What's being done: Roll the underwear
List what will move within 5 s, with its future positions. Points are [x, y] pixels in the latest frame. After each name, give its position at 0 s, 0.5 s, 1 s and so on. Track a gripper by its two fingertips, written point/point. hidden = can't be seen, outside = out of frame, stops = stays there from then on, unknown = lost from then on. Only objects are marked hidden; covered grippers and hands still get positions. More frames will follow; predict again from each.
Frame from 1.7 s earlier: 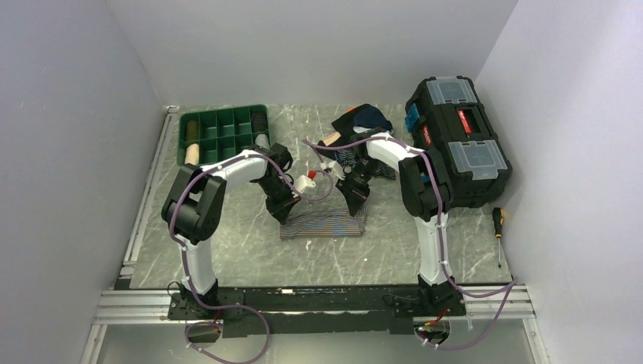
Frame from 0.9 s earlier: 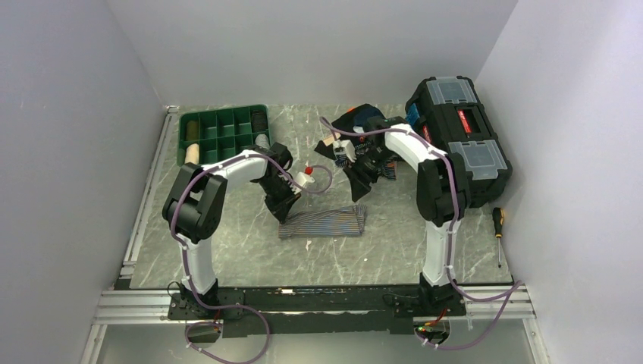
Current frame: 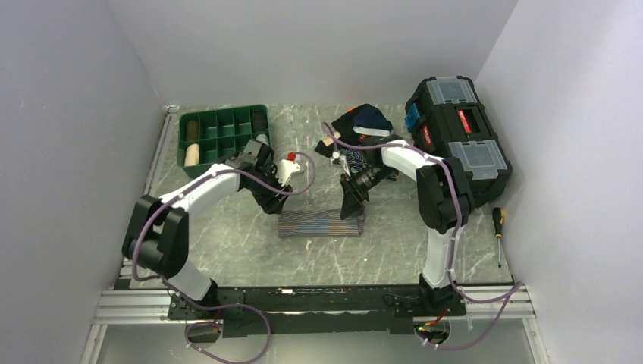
grey striped underwear: [323, 223] [323, 223] [323, 223] [323, 222] [320, 216] [317, 207] [314, 201] [313, 201] [314, 202] [315, 204] [317, 206]
robot's left gripper: [274, 200]/[281, 212] [289, 212]/[293, 224] [294, 214]/[298, 224] [293, 212]/[299, 223] [280, 197]/[287, 211] [256, 193]/[266, 210] [235, 194]/[249, 212] [223, 190]/[241, 209] [219, 188]/[238, 206] [213, 185]/[234, 202] [213, 182]/[235, 200]
robot's right gripper: [341, 217]/[342, 213] [337, 212]/[338, 209] [341, 212]/[344, 209] [348, 200]/[350, 195] [355, 226]/[358, 222] [352, 211]/[356, 207] [321, 179]/[324, 170] [310, 191]/[313, 177] [296, 199]/[298, 186] [286, 220]/[287, 209] [304, 233]/[304, 225]

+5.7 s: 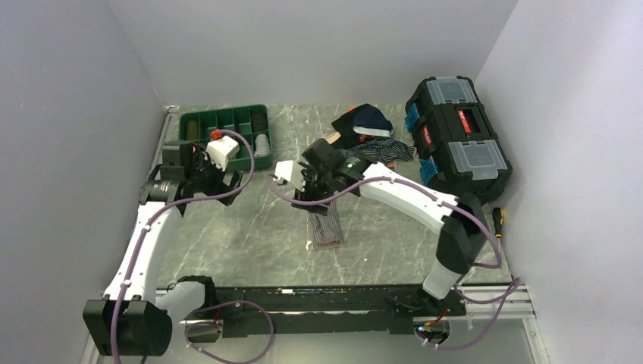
robot's left gripper: [217, 173]/[240, 190] [233, 170]/[253, 187] [236, 168]/[256, 184] [236, 171]/[255, 189] [234, 173]/[254, 192] [233, 173]/[253, 191] [232, 172]/[252, 190] [258, 187]/[271, 213] [314, 217]/[309, 245] [321, 230]/[313, 253] [322, 232]/[316, 252]
robot's right gripper: [311, 211]/[314, 188] [324, 205]/[335, 177] [329, 235]/[336, 210] [322, 243]/[329, 218] [325, 236]/[329, 209] [335, 254]/[335, 230] [330, 249]/[330, 226] [339, 237]/[342, 212] [355, 215]/[366, 197] stops

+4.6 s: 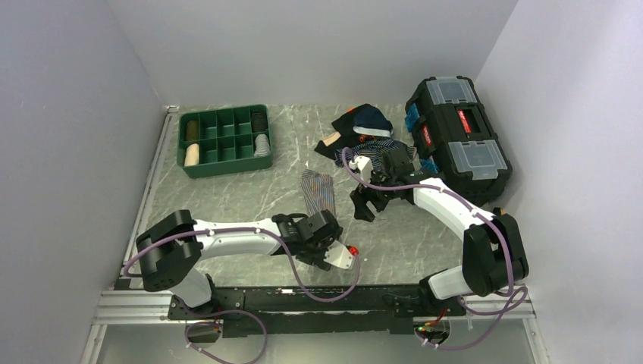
robot's left gripper: [322, 230]/[314, 252] [322, 233]/[316, 251] [320, 237]/[315, 252] [318, 241]/[317, 245] [317, 241]/[317, 241] [318, 234]/[318, 234] [320, 229]/[320, 229] [321, 229]/[321, 229] [321, 229]/[321, 229] [320, 229]/[320, 229] [310, 222]/[315, 220]
robot's right gripper: [355, 216]/[366, 199] [355, 217]/[367, 200] [356, 217]/[367, 200] [355, 218]/[366, 202] [355, 220]/[366, 203] [355, 212]/[366, 193] [342, 238]/[346, 215] [335, 241]/[334, 220] [329, 232]/[329, 218] [329, 230]/[328, 223] [330, 231]/[330, 226]

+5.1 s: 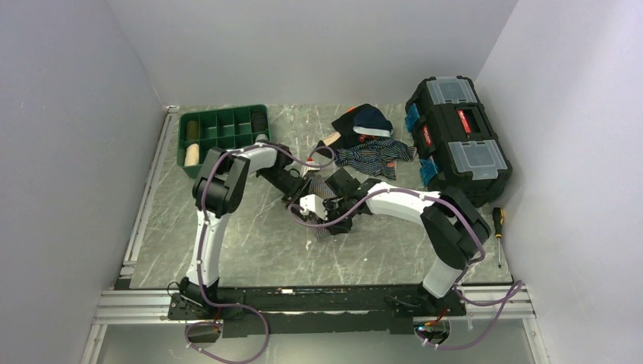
robot's left gripper: [307, 219]/[312, 218] [286, 214]/[291, 215] [270, 205]/[278, 217] [313, 216]/[314, 234] [322, 220]/[322, 238] [322, 226]/[322, 240] [322, 234]/[322, 234] [324, 235]/[324, 236] [324, 233]/[324, 234] [323, 228]/[323, 229] [324, 225]/[324, 225]
robot's right gripper: [332, 234]/[332, 229] [333, 232]/[333, 228] [330, 231]/[330, 230] [330, 234]/[330, 233] [330, 235]/[330, 234] [330, 235]/[330, 234] [330, 236]/[330, 235] [333, 232]/[334, 226] [348, 217]/[350, 210] [356, 215]/[361, 205] [339, 230]/[342, 212]

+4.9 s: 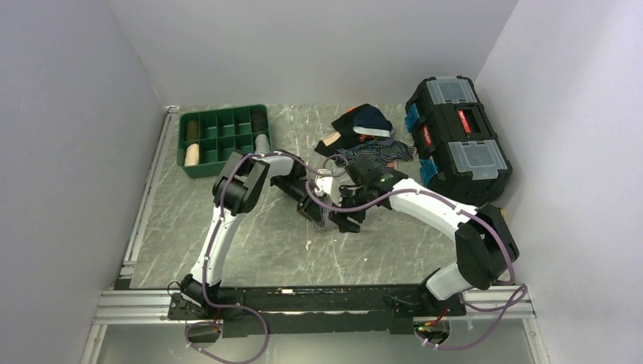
robot's left gripper: [324, 225]/[324, 225] [324, 225]/[324, 225] [323, 226]/[324, 225] [311, 226]/[315, 224] [289, 218]/[294, 217] [262, 207]/[270, 212] [286, 197]/[293, 219] [315, 220]/[315, 245] [315, 223]/[315, 245] [317, 234]/[317, 236] [324, 234]/[324, 235]
robot's right gripper: [341, 230]/[343, 212] [332, 227]/[333, 209] [331, 225]/[331, 221] [328, 234]/[327, 229] [327, 242]/[327, 238] [327, 237]/[327, 235] [326, 236]/[327, 235] [326, 237]/[326, 237] [326, 238]/[326, 237] [326, 238]/[327, 237] [334, 223]/[335, 218]

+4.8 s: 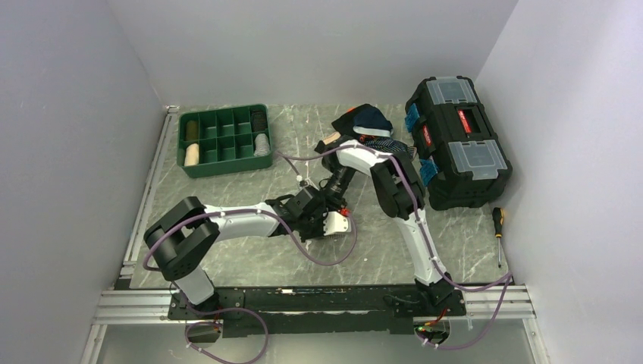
robot's left gripper: [321, 234]/[321, 235] [324, 232]/[324, 233] [324, 225]/[325, 226] [324, 222]/[325, 222] [324, 221]/[325, 221] [324, 221]/[324, 221] [317, 222]/[321, 220] [299, 220]/[303, 219] [278, 207]/[283, 211] [287, 202]/[293, 221] [324, 218]/[323, 243]
robot's right gripper: [330, 232]/[331, 228] [349, 213]/[351, 207] [361, 208]/[365, 199] [346, 222]/[349, 208] [335, 223]/[336, 203] [335, 222]/[335, 216] [333, 224]/[333, 222] [334, 233]/[333, 229] [334, 230]/[334, 228] [334, 235]/[334, 235] [334, 235]/[334, 235]

